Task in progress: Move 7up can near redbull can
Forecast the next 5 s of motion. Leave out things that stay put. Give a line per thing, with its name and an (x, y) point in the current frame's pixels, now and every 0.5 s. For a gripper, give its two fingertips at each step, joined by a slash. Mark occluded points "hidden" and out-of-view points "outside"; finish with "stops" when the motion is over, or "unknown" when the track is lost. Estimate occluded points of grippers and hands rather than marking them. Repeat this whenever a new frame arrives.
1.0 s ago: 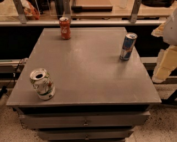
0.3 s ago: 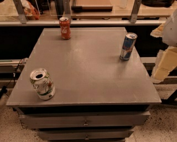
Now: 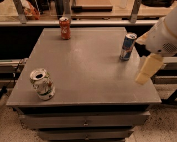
white and green 7up can: (43, 84) (43, 84) (43, 84) (43, 84) (43, 84) (43, 83) (45, 78) (58, 71) (82, 58) (107, 53) (126, 56)
robot gripper: (138, 82)/(137, 41) (103, 88)/(110, 50) (76, 91)/(85, 55) (55, 99)/(68, 59) (37, 103)/(54, 60) (35, 94)/(48, 66) (38, 84)/(48, 68) (51, 76)/(61, 61) (77, 63)/(86, 49) (102, 57)/(111, 43) (120, 59)/(129, 46)

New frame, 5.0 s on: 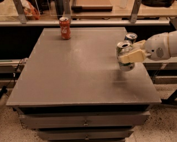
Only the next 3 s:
white and green 7up can: (126, 56) (134, 56) (139, 54) (138, 53) (137, 54) (136, 55) (134, 56)
robot gripper: (120, 59)/(129, 46) (128, 58)/(138, 48) (133, 56)/(143, 47) (131, 55)/(141, 46) (130, 57)/(142, 46) (128, 60)/(143, 45) (126, 64)/(145, 45)

